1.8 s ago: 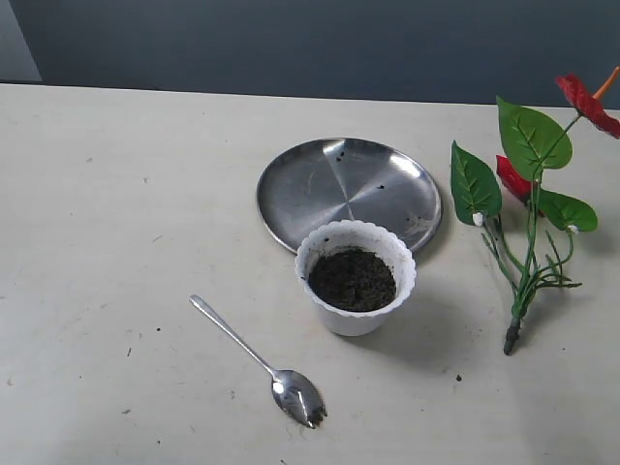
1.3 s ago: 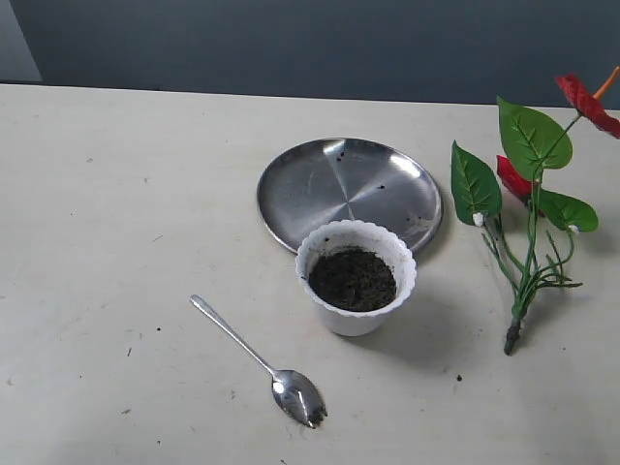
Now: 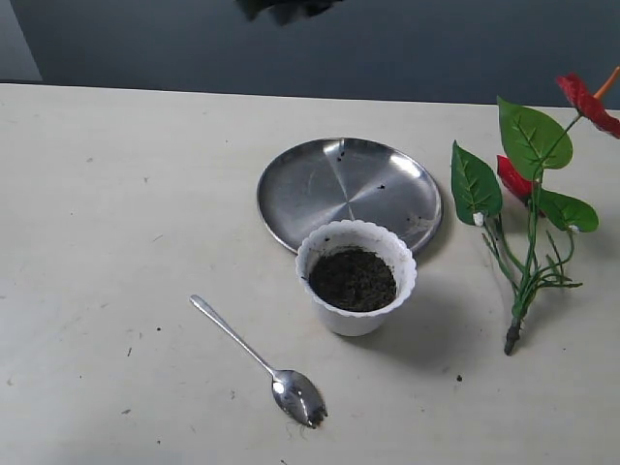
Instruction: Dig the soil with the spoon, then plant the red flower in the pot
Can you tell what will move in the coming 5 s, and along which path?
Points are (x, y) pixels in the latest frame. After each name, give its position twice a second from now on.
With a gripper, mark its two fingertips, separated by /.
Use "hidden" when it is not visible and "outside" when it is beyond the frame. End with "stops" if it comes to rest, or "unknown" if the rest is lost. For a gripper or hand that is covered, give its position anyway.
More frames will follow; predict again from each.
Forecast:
metal spoon: (265, 365) (265, 365) (265, 365) (268, 364) (244, 338) (258, 175) (328, 191) (323, 213) (334, 194) (360, 161) (385, 184)
robot's right gripper: (267, 21)/(276, 15) (180, 263)/(198, 242) (185, 299)/(209, 270) (196, 311)/(214, 290) (156, 300)/(164, 292) (179, 59)/(190, 54) (253, 124)/(262, 119) (258, 134)/(267, 129) (261, 147)/(270, 141) (298, 38)/(307, 31) (324, 122)/(331, 116)

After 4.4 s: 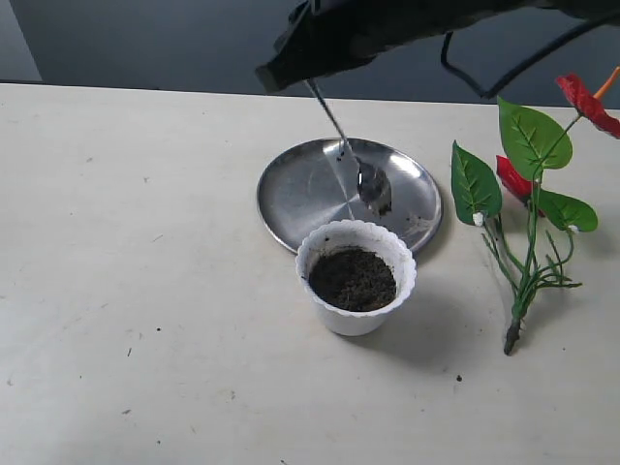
metal spoon: (354, 157) (385, 179) (387, 203) (366, 207) (360, 208) stops
red flower with green leaves: (531, 190) (531, 190) (531, 190) (531, 190) (531, 190) (531, 190) (531, 190) (516, 191) (518, 112) (446, 10) (366, 95)
robot's right gripper: (282, 56)/(291, 49) (327, 103)/(335, 97) (321, 146)/(328, 140) (313, 140)/(334, 123) (384, 100)/(418, 89) (526, 196)/(569, 190) (521, 190)/(559, 191) (506, 205)/(515, 205) (532, 119)/(533, 119) outside (357, 88)/(357, 88)

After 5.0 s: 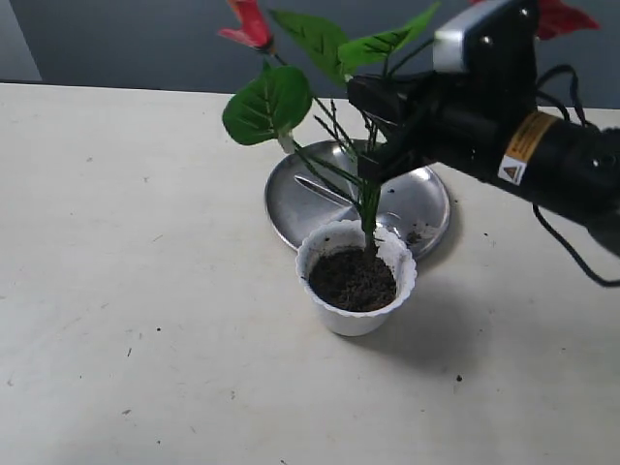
red flower with green leaves: (366, 95) (360, 110) (353, 116) (339, 101) (313, 139) (314, 150) (368, 163) (362, 163) (356, 164) (296, 158) (300, 155)
white pot with soil: (356, 277) (358, 277) (359, 276) (360, 276) (363, 277) (377, 285) stops
robot's right gripper: (357, 88)/(357, 88) (362, 114)/(362, 114) (342, 127)/(342, 127) (322, 134)/(322, 134) (304, 166)/(304, 166) (317, 173)/(318, 173) (351, 198)/(351, 198) (342, 219)/(342, 218) (355, 233)/(359, 229) (357, 257)/(366, 248) (378, 237)/(388, 230)

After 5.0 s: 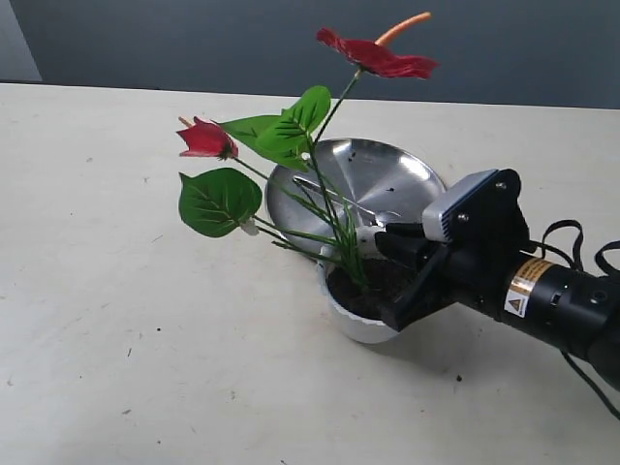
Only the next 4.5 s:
robot's right gripper: (378, 237)/(388, 230) (467, 189)/(481, 182) (584, 202)/(584, 202) outside outside outside outside stops

